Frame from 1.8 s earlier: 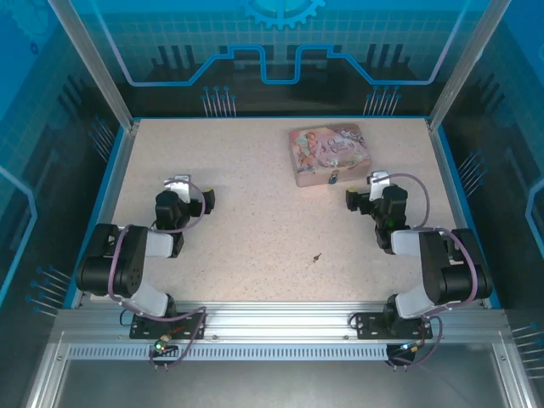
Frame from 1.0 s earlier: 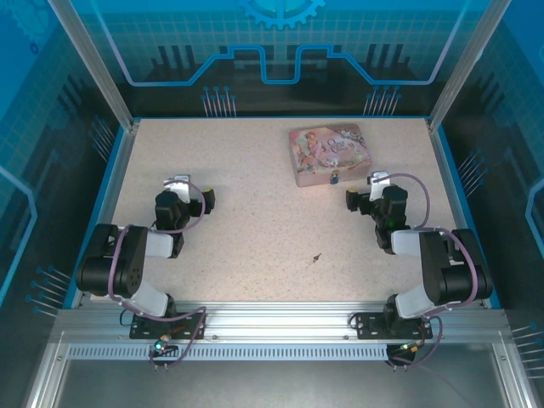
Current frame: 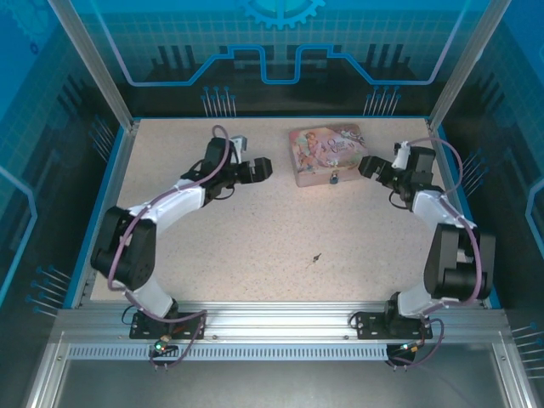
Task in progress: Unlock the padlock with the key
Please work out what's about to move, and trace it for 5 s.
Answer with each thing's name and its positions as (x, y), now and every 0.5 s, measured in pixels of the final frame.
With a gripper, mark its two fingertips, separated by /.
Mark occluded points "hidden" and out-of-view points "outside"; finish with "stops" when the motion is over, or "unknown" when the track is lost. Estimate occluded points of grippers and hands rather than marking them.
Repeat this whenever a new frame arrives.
pink illustrated tin box: (330, 155) (330, 155) (327, 156) (306, 168) (290, 179) (285, 183) stops
small blue padlock: (334, 178) (334, 178) (330, 179) (304, 193) (284, 204) (275, 208) (269, 210) stops
robot's left gripper: (244, 170)/(268, 167) (272, 170)/(294, 164) (291, 171)/(311, 165) (270, 180)/(291, 174) (243, 187)/(265, 179) (227, 166)/(252, 160) (209, 182)/(235, 177) (207, 182)/(234, 178) stops
robot's right gripper: (362, 164)/(384, 173) (358, 149)/(378, 159) (344, 152)/(362, 160) (324, 175)/(343, 180) (293, 208)/(314, 209) (305, 212)/(330, 215) (309, 252)/(329, 253) (310, 258)/(323, 258) (316, 259)/(322, 259) (320, 258)/(321, 258) (324, 257)/(324, 257)

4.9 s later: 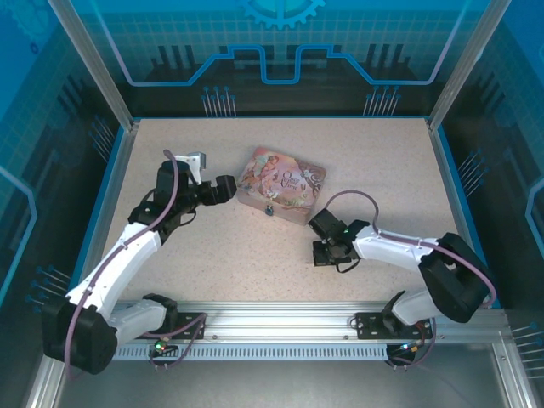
small metal key: hidden hidden (326, 263) (324, 265) (322, 265) hidden hidden (312, 237) (311, 233) (310, 229) (308, 227)
robot's left gripper: (205, 184)/(232, 182) (216, 191)/(240, 190) (218, 193)/(242, 191) (218, 193)/(242, 191) (218, 193)/(242, 191) (217, 192)/(242, 191) (217, 193)/(241, 192) (238, 198)/(257, 198) (282, 214)/(292, 214) (298, 220)/(305, 220) (302, 225)/(308, 226)
robot's right gripper: (323, 258)/(323, 258) (325, 246)/(325, 246) (326, 252)/(329, 252) (328, 256)/(340, 256) (322, 264)/(331, 264) (319, 259)/(322, 259) (316, 255)/(316, 255) (316, 240)/(316, 240) (315, 229)/(315, 229) (313, 227)/(313, 227) (311, 226)/(311, 226)

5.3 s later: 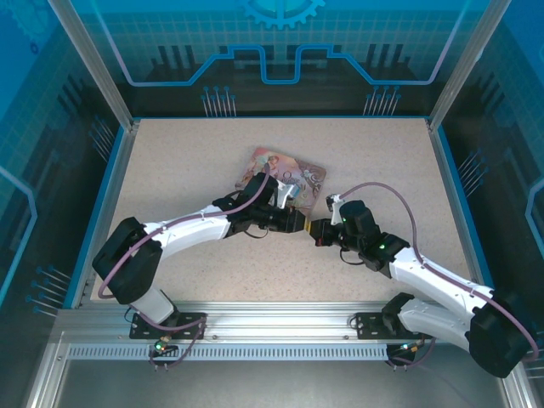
small metal key: (308, 227) (306, 227) (305, 228) (305, 227) (305, 227) (309, 226) (308, 223) (307, 221) (308, 219) (308, 210) (308, 210)
robot's left gripper: (304, 225)/(307, 226) (303, 222)/(303, 223) (303, 224)/(304, 224) (304, 224)/(304, 225) (302, 224)/(304, 225) (295, 213)/(304, 217) (298, 208)/(306, 210) (306, 214)/(308, 215) (306, 213)/(307, 213) (308, 203)/(308, 203) (308, 203)/(308, 203)
robot's right gripper: (310, 225)/(310, 225) (315, 221)/(326, 218) (306, 230)/(311, 227) (307, 229)/(309, 227) (309, 227)/(309, 227) (312, 224)/(312, 224) (311, 221)/(311, 221) (311, 219)/(311, 219) (312, 215)/(315, 213) (307, 212)/(310, 207) (307, 211)/(307, 209)

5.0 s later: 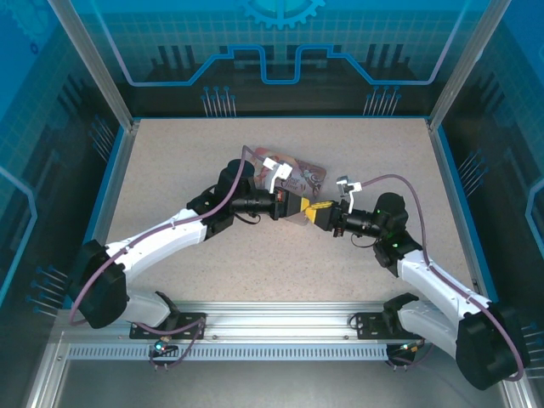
small metal key: (308, 210) (303, 205) (296, 198) hidden hidden hidden (258, 207) (266, 209) (271, 209) stops
robot's left gripper: (308, 203)/(308, 203) (305, 201)/(309, 204) (256, 186)/(270, 188) (216, 188)/(238, 181) (222, 173)/(243, 168) (225, 188)/(245, 185) (234, 204)/(253, 202) (249, 208)/(267, 207) (252, 209)/(270, 208) stops
robot's right gripper: (307, 211)/(307, 209) (309, 210)/(309, 210) (314, 217)/(314, 217) (326, 220)/(326, 220) (329, 206)/(329, 206) (293, 179)/(293, 179) (276, 179)/(276, 179) (285, 176)/(285, 176) (288, 165)/(288, 165) (287, 151)/(287, 151) (284, 154)/(284, 154)

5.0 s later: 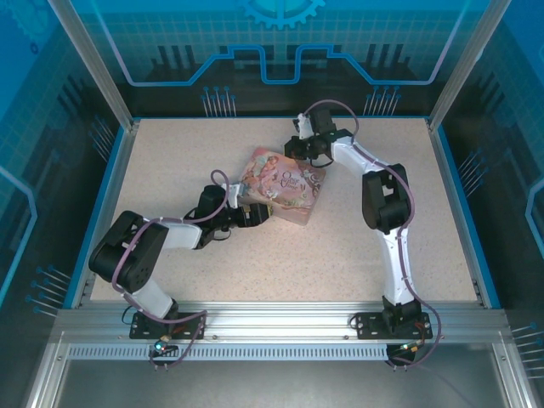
robot's left gripper: (251, 213)/(269, 211) (253, 214)/(270, 213) (262, 215)/(277, 215) (265, 212)/(279, 214) (266, 214)/(278, 214) (269, 216)/(280, 216) (268, 215)/(281, 220) (268, 211)/(281, 215) (271, 211)/(278, 213) stops
robot's right gripper: (284, 154)/(284, 154) (281, 156)/(281, 156) (281, 156)/(281, 156) (281, 154)/(281, 154) (282, 155)/(282, 155) (284, 157)/(284, 157) (283, 156)/(283, 156) (283, 154)/(283, 154) (282, 154)/(282, 154) (282, 155)/(282, 155) (300, 150)/(300, 150)

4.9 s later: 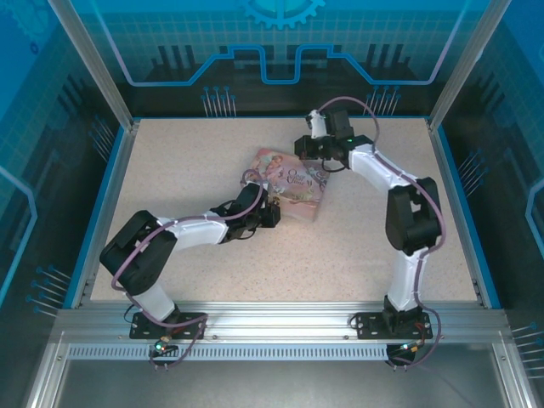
pink illustrated tin box: (288, 184) (293, 186) (297, 187) stops
small blue padlock: (275, 204) (279, 203) (282, 201) (286, 192) (289, 190) stops
robot's left gripper: (271, 213)/(277, 213) (276, 214)/(282, 213) (280, 214)/(284, 212) (285, 207)/(289, 205) (289, 206)/(292, 204) (289, 208)/(292, 206) (293, 208)/(296, 206) stops
robot's right gripper: (294, 149)/(294, 149) (315, 195)/(315, 195) (308, 231)/(308, 231) (305, 231)/(305, 231) (300, 224)/(300, 224) (301, 219)/(301, 219) (300, 216)/(300, 216) (303, 215)/(303, 215) (302, 215)/(302, 215) (300, 214)/(300, 214) (299, 211)/(299, 211)

